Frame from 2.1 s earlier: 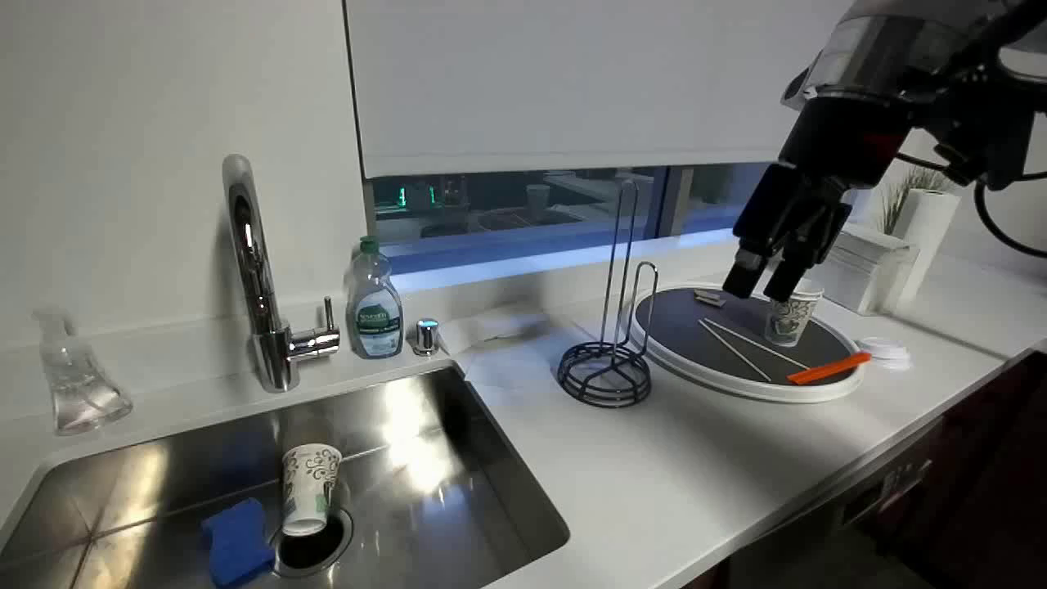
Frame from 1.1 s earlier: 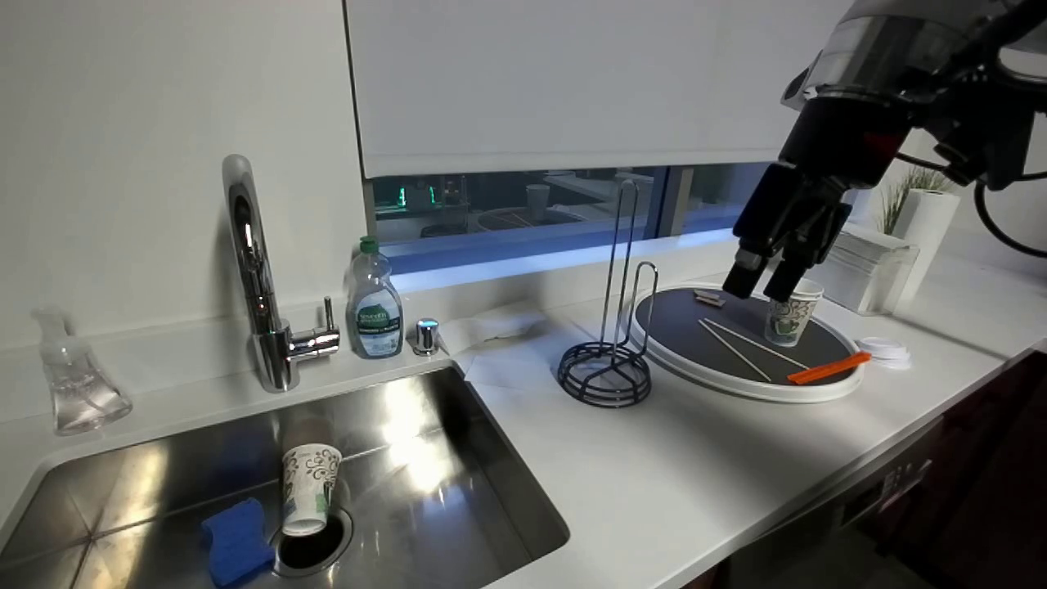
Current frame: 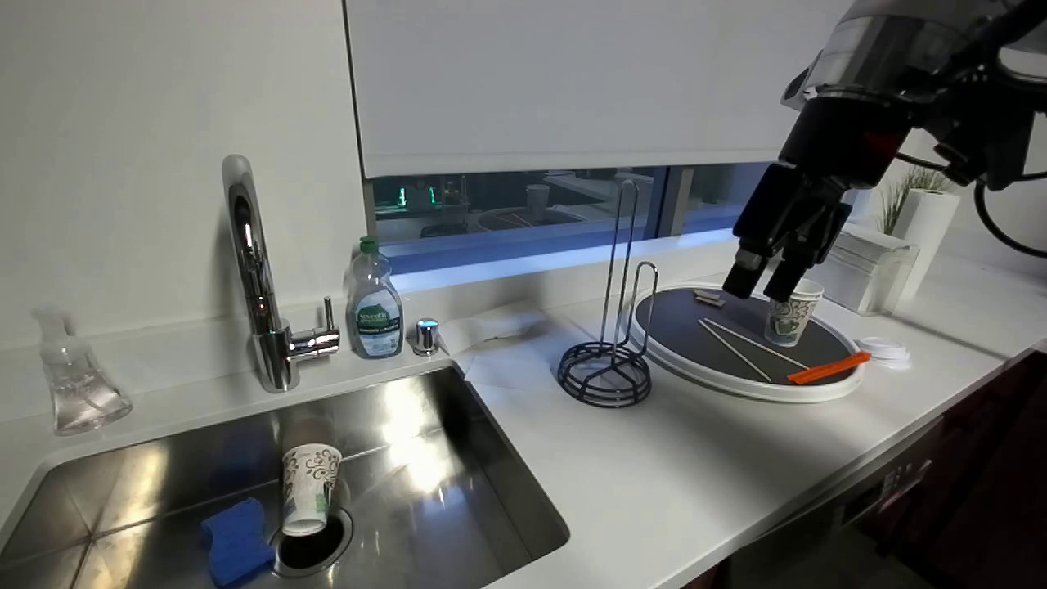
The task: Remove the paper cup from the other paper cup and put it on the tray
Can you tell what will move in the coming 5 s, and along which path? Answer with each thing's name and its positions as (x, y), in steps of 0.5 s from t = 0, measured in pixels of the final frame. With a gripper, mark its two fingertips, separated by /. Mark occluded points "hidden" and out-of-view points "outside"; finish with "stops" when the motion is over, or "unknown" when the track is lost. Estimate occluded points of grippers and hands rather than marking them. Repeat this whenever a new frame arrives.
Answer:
gripper: (772, 297)/(736, 295) (772, 297)/(736, 295) (772, 297)/(736, 295) (777, 295)/(738, 292) (831, 252)/(781, 246) (872, 241)/(816, 235) (876, 248)/(816, 239) (869, 273)/(812, 260) (851, 278)/(798, 265) (837, 285)/(791, 272) (833, 293)/(794, 282)

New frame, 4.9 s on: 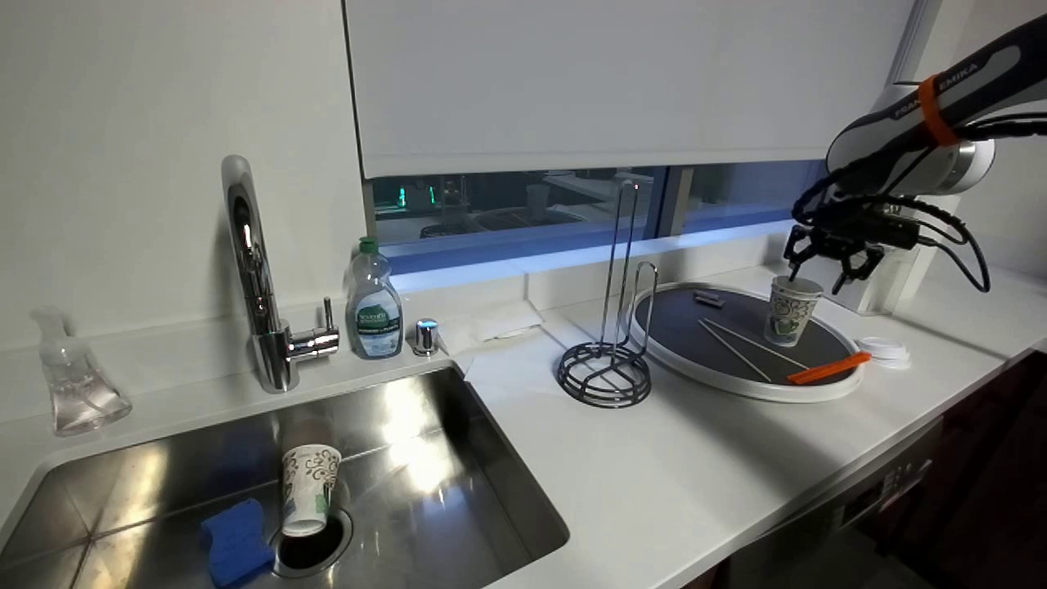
inner patterned paper cup: (792, 309) (791, 309) (785, 308) (781, 292) (777, 276) (769, 271) (769, 268) (774, 256) (780, 242) (781, 243) (789, 262)
outer patterned paper cup: (790, 314) (790, 314) (784, 313) (779, 297) (775, 281) (767, 276) (767, 273) (773, 261) (779, 247) (779, 248) (788, 268)
gripper: (833, 292)/(793, 280) (825, 295)/(804, 289) (815, 293)/(813, 292) (812, 284)/(810, 283) (809, 262)/(807, 261) (802, 257)/(800, 256) (805, 253)/(803, 252) (813, 239)/(810, 238) (818, 226)/(816, 225) (819, 227)/(818, 226) (826, 237)/(824, 236)

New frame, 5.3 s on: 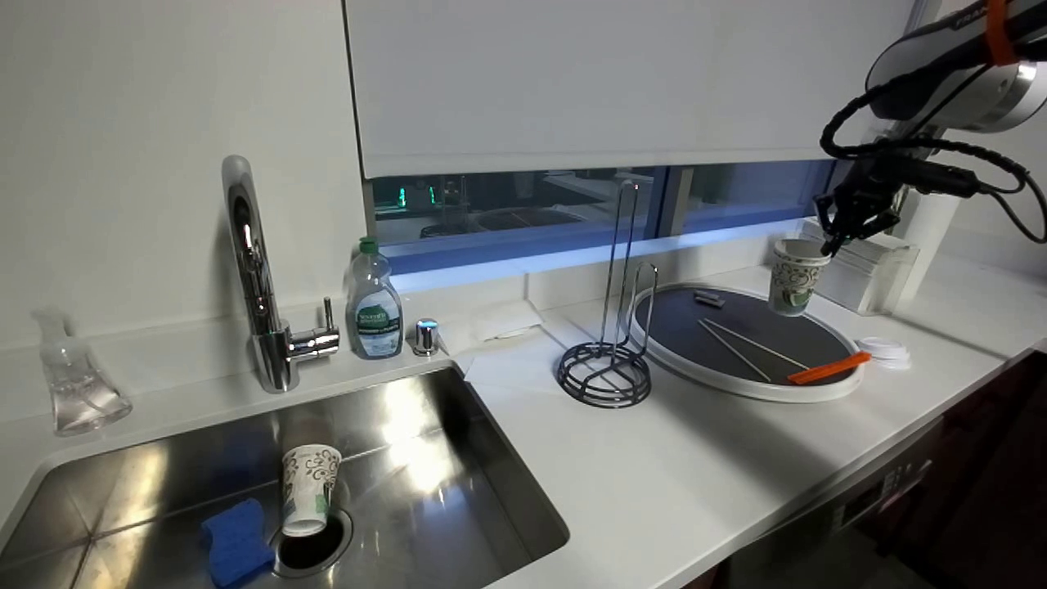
inner patterned paper cup: (795, 275) (808, 297) (810, 304) (810, 304) (810, 304) (809, 303) (804, 297) (795, 286) (792, 293) (792, 271) (794, 243)
outer patterned paper cup: (793, 281) (807, 302) (808, 311) (808, 311) (808, 311) (807, 310) (802, 304) (791, 298) (788, 316) stops
gripper: (829, 256)/(827, 255) (839, 274)/(837, 273) (841, 282)/(839, 282) (841, 282)/(839, 282) (841, 282)/(839, 282) (841, 282)/(839, 282) (834, 273)/(832, 273) (828, 267)/(826, 267) (826, 279)/(823, 278) (825, 256)/(823, 256) (830, 225)/(828, 224)

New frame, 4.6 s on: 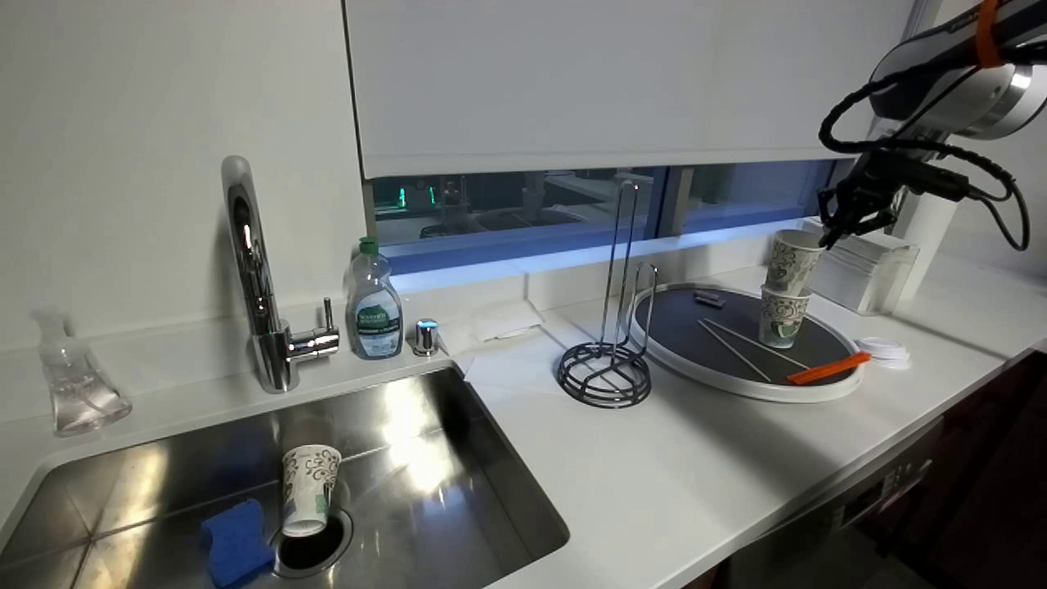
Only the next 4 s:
inner patterned paper cup: (792, 265) (795, 237) (807, 255) (819, 276) (828, 296) (821, 306) stops
gripper: (826, 249)/(824, 248) (832, 221)/(830, 220) (870, 225)/(868, 224) (881, 262)/(879, 261) (859, 284)/(857, 283) (851, 292)/(847, 290) (867, 290)/(837, 276) (887, 249)/(840, 229) (900, 225)/(849, 213)

